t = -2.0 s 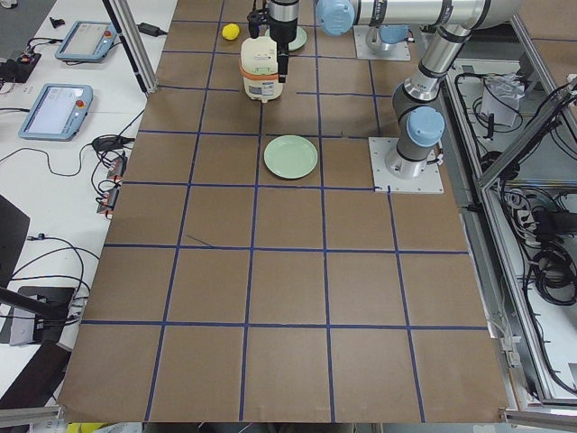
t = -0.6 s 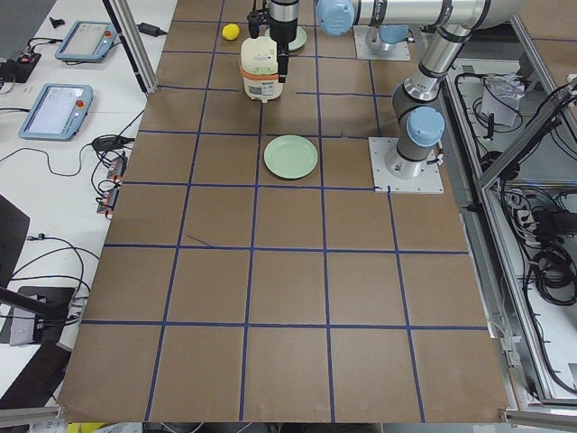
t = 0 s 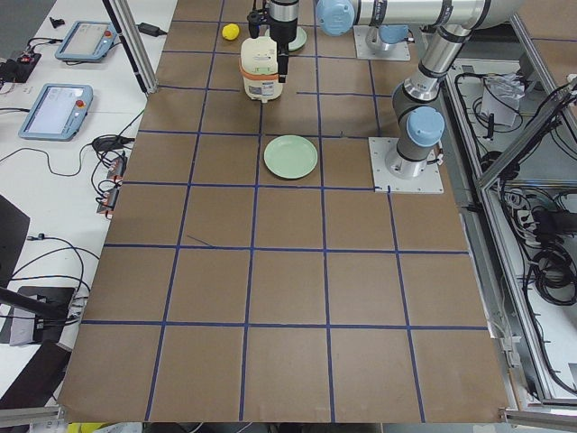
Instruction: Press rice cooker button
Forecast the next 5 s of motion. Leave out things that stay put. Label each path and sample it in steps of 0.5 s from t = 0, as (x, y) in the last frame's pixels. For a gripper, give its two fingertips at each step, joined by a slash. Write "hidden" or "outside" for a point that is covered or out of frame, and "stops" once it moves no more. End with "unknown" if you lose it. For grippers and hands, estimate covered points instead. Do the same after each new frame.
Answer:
robot's right gripper: outside outside outside outside outside outside (267, 1)/(267, 1) (263, 18)/(263, 17) (263, 28)/(263, 28) (263, 34)/(263, 34) (261, 37)/(261, 37)

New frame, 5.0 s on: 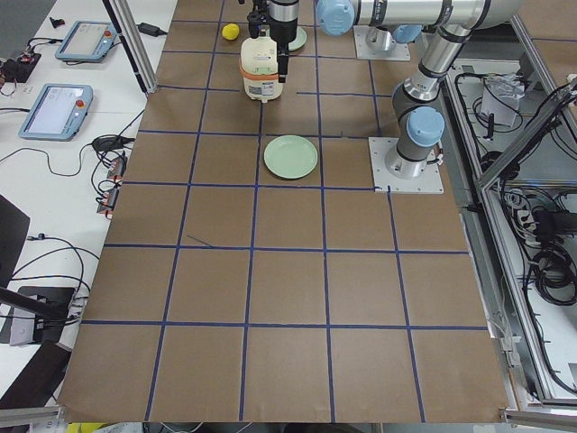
robot's right gripper: (261, 37)/(261, 37) (260, 40)/(260, 40) (260, 42)/(260, 41) (259, 42)/(259, 42) (261, 32)/(261, 32) (263, 14)/(262, 7) outside outside outside outside outside

